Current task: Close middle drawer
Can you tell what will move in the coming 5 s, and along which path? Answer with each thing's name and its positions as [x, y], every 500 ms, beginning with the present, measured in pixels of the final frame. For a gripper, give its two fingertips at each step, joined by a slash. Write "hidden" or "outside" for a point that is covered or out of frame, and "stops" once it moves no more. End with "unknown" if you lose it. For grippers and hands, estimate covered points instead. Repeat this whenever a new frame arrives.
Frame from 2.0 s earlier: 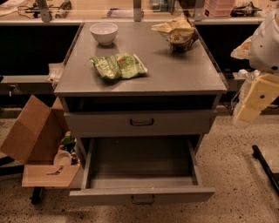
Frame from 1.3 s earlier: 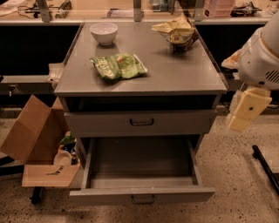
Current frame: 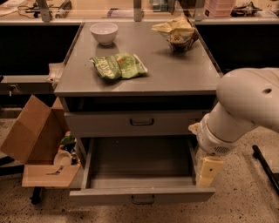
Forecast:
grey drawer with black handle: [142, 172] [142, 172] [142, 172] [142, 172] [142, 172] [142, 172] [142, 172] [142, 171] [142, 171] [142, 168] [142, 165]
robot gripper: [189, 128]/[202, 188] [190, 155]/[203, 210] [191, 176]/[199, 214] [192, 193]/[195, 211] [192, 200]/[193, 205] [185, 203]/[185, 208] [180, 205]/[180, 210] [180, 205]/[180, 210] [180, 205]/[180, 210] [178, 196]/[186, 221] [177, 189]/[185, 218]

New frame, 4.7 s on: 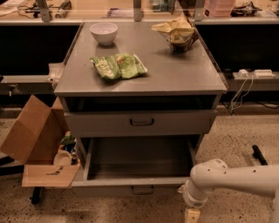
grey drawer with black handle: [142, 166] [142, 165] [142, 164] [141, 164] [141, 163] [141, 162] [141, 162] [141, 162] [141, 160] [141, 157] [141, 156]
robot gripper: [177, 190]/[189, 221] [176, 189]/[183, 216] [175, 191]/[178, 203] [175, 189]/[177, 195] [175, 187]/[176, 191] [175, 185]/[175, 189] [175, 184]/[175, 189] [174, 182]/[176, 195] [174, 177]/[177, 200] [173, 172]/[177, 200] [172, 171]/[174, 187]

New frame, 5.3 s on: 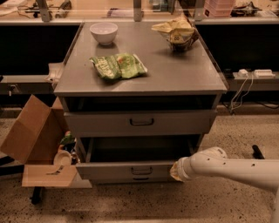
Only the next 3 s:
grey drawer with black handle: [141, 156] [141, 155] [140, 151] stops
robot gripper: [170, 171]/[171, 175] [170, 167]/[172, 179] [170, 157]/[174, 191] [170, 157]/[171, 176] [171, 158]/[172, 166] [172, 157]/[173, 164] [172, 157]/[173, 172]

